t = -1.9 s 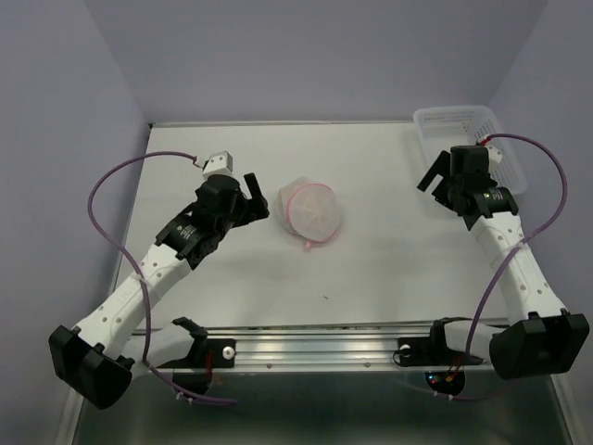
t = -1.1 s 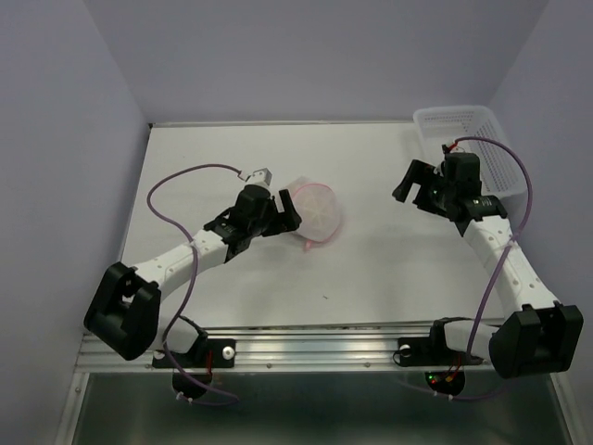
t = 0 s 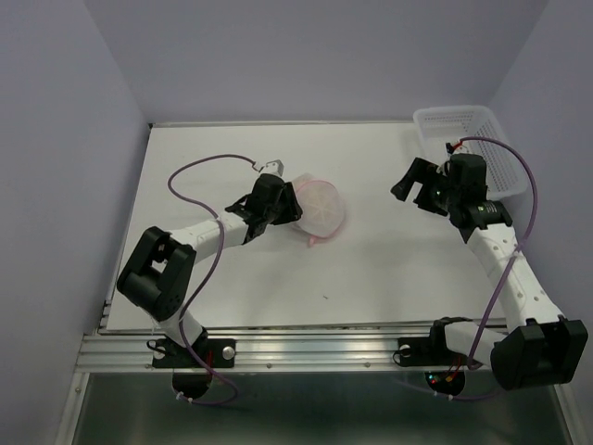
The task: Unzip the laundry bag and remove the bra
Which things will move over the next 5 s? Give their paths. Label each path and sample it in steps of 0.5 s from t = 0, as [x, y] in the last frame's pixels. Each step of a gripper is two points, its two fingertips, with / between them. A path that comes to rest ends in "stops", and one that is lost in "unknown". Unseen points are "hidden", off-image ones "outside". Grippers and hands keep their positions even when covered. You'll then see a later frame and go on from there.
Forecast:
white mesh laundry bag with pink trim: [315, 210] [317, 205] [301, 208] [299, 211] [297, 213] [295, 215] [294, 215] [294, 215] [295, 216] [296, 213] [296, 212]
robot's left gripper: [289, 213]/[302, 211] [301, 207]/[301, 207] [304, 196]/[304, 196] [300, 201]/[300, 201] [298, 202]/[298, 202] [296, 204]/[296, 204] [296, 204]/[296, 204] [294, 204]/[294, 204] [286, 207]/[286, 207] [290, 193]/[291, 192] [276, 204]/[299, 192]
robot's right gripper: [392, 189]/[418, 199] [391, 189]/[418, 198] [364, 217]/[392, 216] [330, 248]/[360, 243] [325, 234]/[348, 232] [317, 233]/[329, 231] [311, 231]/[315, 231] [318, 228]/[318, 228] [337, 223]/[337, 223] [326, 232]/[326, 232] [312, 240]/[312, 240]

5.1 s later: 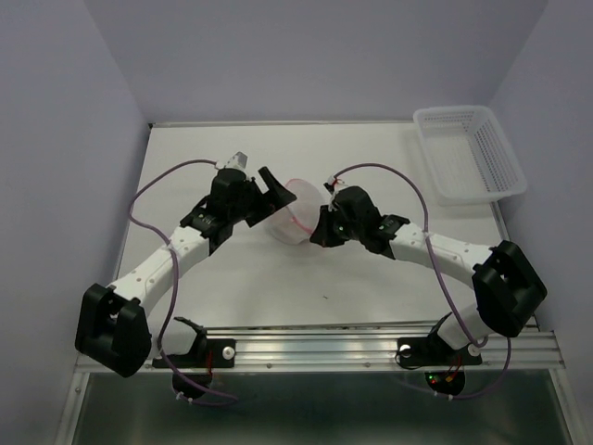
white mesh laundry bag with pink trim: [296, 211] [299, 212] [299, 212] [298, 212] [296, 211] [302, 207] [314, 200] [320, 208] [321, 209] [321, 209] [317, 214]
robot's left gripper: [273, 211]/[295, 197] [283, 225]/[298, 213] [293, 223]/[296, 220] [296, 218]/[296, 218] [284, 209]/[284, 209] [283, 205]/[283, 205] [293, 184]/[296, 183] [280, 190]/[300, 180] [297, 235]/[318, 221] [308, 229]/[321, 218] [318, 220]/[318, 220]
robot's right gripper: [310, 240]/[310, 240] [301, 242]/[301, 242] [302, 239]/[302, 239] [308, 236]/[308, 236] [327, 222]/[327, 222] [337, 209]/[337, 209] [327, 230]/[327, 230] [325, 236]/[325, 236] stops

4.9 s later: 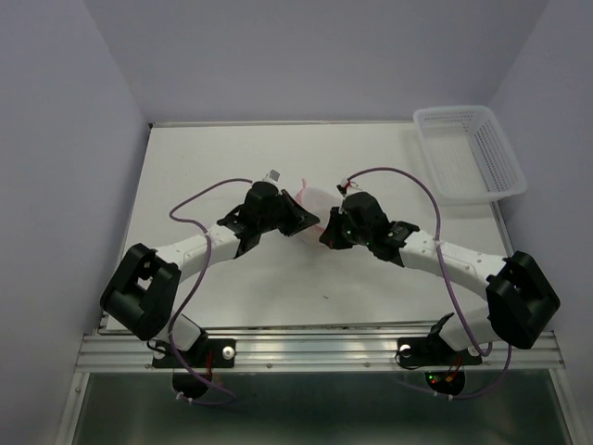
white mesh laundry bag with pink trim: [317, 214] [320, 214] [321, 204] [328, 202] [338, 213] [340, 216] [343, 218] [344, 222] [335, 219] [332, 209] [336, 196]
robot's left gripper: [318, 220]/[318, 220] [308, 216]/[308, 216] [306, 204]/[306, 204] [311, 196]/[311, 196] [290, 196]/[310, 188] [311, 217]/[332, 211] [327, 223]/[342, 217] [337, 225]/[337, 225] [332, 215]/[332, 215] [313, 201]/[313, 201] [315, 198]/[315, 198]
robot's right gripper: [321, 238]/[321, 238] [352, 228]/[352, 228] [359, 209]/[359, 209] [357, 220]/[357, 220] [338, 240]/[338, 240] [335, 245]/[335, 245] [333, 247]/[333, 247] [332, 244]/[332, 244] [337, 240]/[337, 240] [360, 224]/[360, 224] [374, 194]/[374, 194]

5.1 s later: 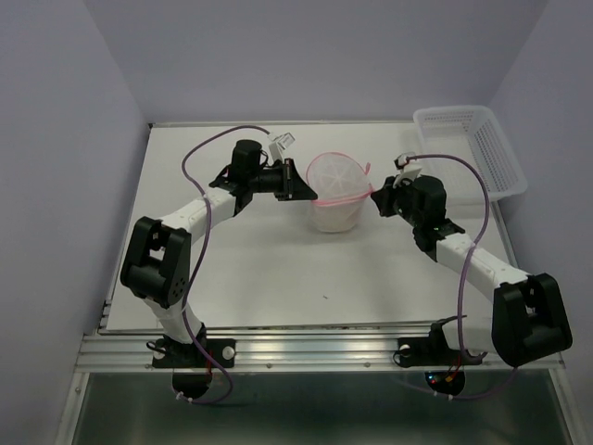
white mesh laundry bag with pink trim: [337, 192] [338, 198] [333, 206] [329, 209] [325, 210] [323, 212] [310, 218] [297, 217] [299, 206] [300, 206] [306, 210]
robot's left gripper: [315, 196]/[315, 196] [318, 198]/[318, 198] [322, 204]/[322, 204] [326, 209]/[326, 209] [327, 211]/[327, 211] [328, 212]/[328, 212] [328, 214]/[328, 214] [312, 211]/[336, 216] [262, 202]/[291, 197] [262, 208]/[274, 206] [268, 198]/[268, 198]
robot's right gripper: [375, 192]/[375, 192] [376, 200]/[376, 200] [365, 220]/[372, 219] [358, 203]/[385, 209] [333, 172]/[359, 184] [321, 178]/[346, 187] [332, 184]/[332, 184] [339, 186]/[339, 186] [344, 181]/[344, 181] [341, 182]/[341, 182] [354, 184]/[354, 184]

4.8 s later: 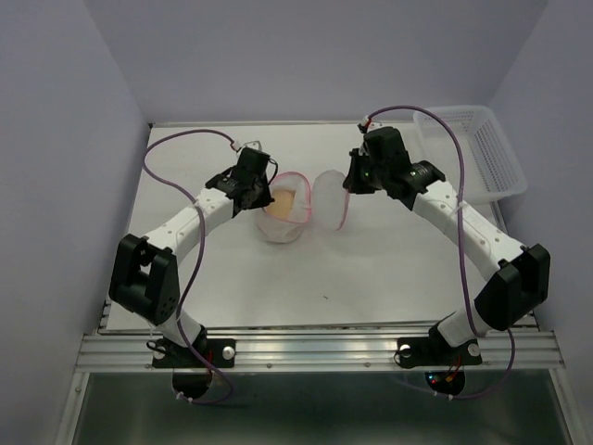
white mesh laundry bag with pink trim: [300, 206] [313, 215] [318, 221] [319, 223] [320, 223] [319, 223] [315, 222] [310, 218] [312, 214] [315, 213] [319, 217]
beige bra: [282, 209] [289, 213] [292, 216] [294, 217] [295, 218] [294, 219] [294, 220] [296, 217] [301, 217] [308, 216] [312, 220]
robot's left gripper: [266, 200]/[266, 200] [271, 206]/[271, 206] [278, 208]/[278, 208] [281, 209]/[281, 209] [282, 208]/[282, 208] [282, 208]/[282, 208] [286, 209]/[286, 209] [285, 217]/[285, 217] [280, 221]/[280, 221] [285, 221]/[285, 221] [288, 224]/[288, 224]
robot's right gripper: [346, 183]/[346, 183] [367, 192]/[370, 192] [341, 197]/[371, 196] [290, 207]/[315, 200] [281, 215]/[303, 204] [280, 226]/[300, 215] [290, 221]/[291, 220] [288, 210]/[290, 209] [296, 209]/[298, 208] [314, 204]/[314, 203] [317, 220]/[316, 220]

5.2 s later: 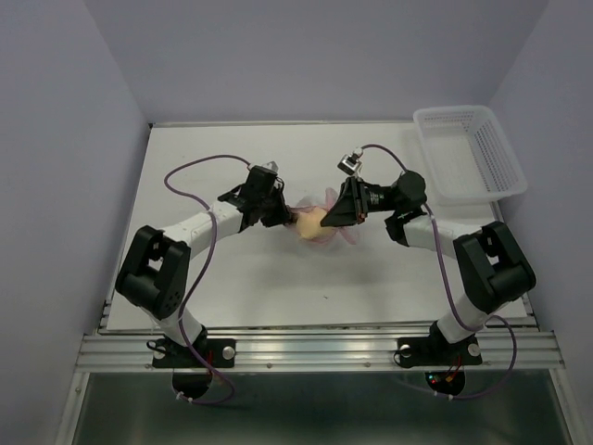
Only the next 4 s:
white mesh laundry bag with pink trim: [322, 219] [321, 234] [320, 234] [320, 234] [319, 230] [316, 227] stops
beige bra: [313, 222] [299, 203] [298, 215] [298, 216] [306, 199] [392, 122] [469, 157] [464, 173] [468, 173]
robot's left gripper: [290, 219]/[290, 219] [280, 218]/[280, 218] [279, 219]/[279, 219] [279, 224]/[279, 224] [279, 224]/[279, 224] [278, 226]/[278, 226] [276, 226]/[278, 225] [259, 206]/[287, 199] [217, 216]/[246, 201]
robot's right gripper: [320, 225]/[319, 227] [292, 186]/[302, 178] [320, 184]/[347, 173] [302, 214]/[320, 210] [317, 194]/[318, 194] [404, 91]/[405, 91] [476, 125]/[507, 138] [446, 139]/[477, 153] [400, 205]/[430, 216]

